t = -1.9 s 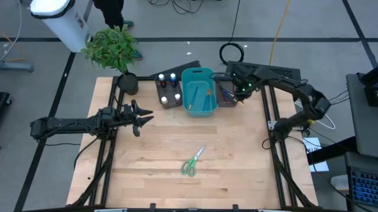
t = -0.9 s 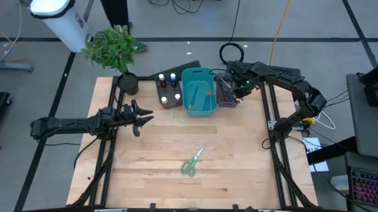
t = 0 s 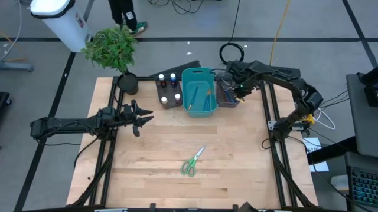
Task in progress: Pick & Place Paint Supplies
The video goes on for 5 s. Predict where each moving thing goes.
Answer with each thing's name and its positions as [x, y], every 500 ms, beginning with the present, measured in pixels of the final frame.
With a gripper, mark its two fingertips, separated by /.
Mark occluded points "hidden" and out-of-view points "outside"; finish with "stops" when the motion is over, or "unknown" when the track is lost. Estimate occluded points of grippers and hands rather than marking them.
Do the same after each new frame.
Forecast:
robot's left gripper: [153, 112]/[154, 117] [153, 112]/[154, 117] [153, 112]/[154, 117] [153, 112]/[154, 117] [153, 112]/[154, 117] [153, 112]/[154, 117] [152, 110]/[153, 114] [168, 133]/[166, 139] [194, 172]/[196, 182] [187, 167]/[192, 172] [187, 166]/[192, 171]
robot's right gripper: [240, 97]/[240, 97] [236, 98]/[237, 97] [229, 94]/[234, 92] [226, 97]/[230, 93] [226, 138]/[224, 132] [234, 142]/[232, 135] [234, 136]/[232, 130] stops

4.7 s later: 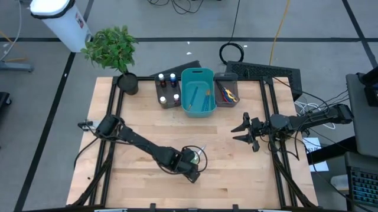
green scissors: [193, 163] [193, 163] [193, 163] [194, 161] [195, 156] [204, 138] [212, 118] [218, 105] [220, 101] [220, 100] [223, 104]
robot's left gripper: [187, 166]/[192, 171] [188, 166]/[192, 171] [180, 163]/[184, 167] [181, 162]/[183, 165] [186, 161]/[188, 163] [198, 142]/[200, 144] [208, 123]/[211, 125] [211, 108]/[213, 110] [212, 104]/[215, 106] [213, 104]/[215, 106] [215, 110]/[216, 111]
robot's right gripper: [233, 136]/[232, 130] [233, 136]/[231, 131] [233, 136]/[231, 131] [233, 136]/[231, 131] [232, 136]/[231, 131] [232, 136]/[231, 131] [230, 127]/[230, 123] [227, 113]/[228, 108] [219, 107]/[221, 101] [213, 103]/[214, 99] [215, 104]/[215, 103]

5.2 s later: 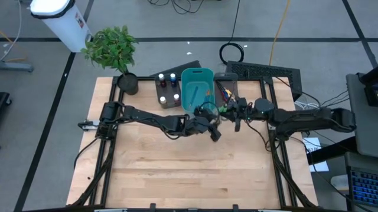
green scissors: [226, 107] [230, 129] [229, 132] [229, 130] [228, 118] [226, 101] [224, 93] [225, 92] [227, 92] [228, 92] [230, 90]
robot's left gripper: [217, 119]/[220, 123] [222, 119]/[227, 129] [227, 115]/[230, 122] [228, 119]/[228, 119] [223, 99]/[223, 99] [219, 84]/[219, 84] [211, 75]/[211, 75] [211, 73]/[211, 73] [213, 75]/[213, 75] [213, 78]/[214, 79] [205, 71]/[208, 77]
robot's right gripper: [218, 109]/[218, 108] [227, 131]/[227, 131] [227, 136]/[226, 135] [226, 137]/[226, 136] [228, 139]/[227, 134] [223, 121]/[224, 115] [227, 107]/[231, 102] [228, 101]/[232, 96] [229, 99]/[230, 96] [229, 100]/[229, 99] [234, 96]/[234, 95]

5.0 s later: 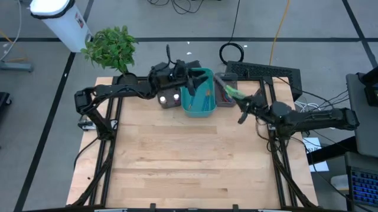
robot's left gripper: [205, 71]/[208, 77] [200, 79]/[205, 84] [204, 87]/[208, 94] [204, 89]/[209, 95] [205, 89]/[209, 95] [203, 91]/[206, 99] [189, 105]/[191, 114] [161, 112]/[163, 121] [154, 114]/[155, 123] stops
robot's right gripper: [234, 96]/[234, 95] [244, 94]/[245, 93] [239, 92]/[239, 91] [235, 90]/[236, 89] [234, 91]/[236, 88] [243, 88]/[246, 84] [248, 98]/[250, 95] [249, 98]/[251, 95] [247, 101]/[249, 97] [243, 104]/[245, 100] [240, 109]/[242, 105]

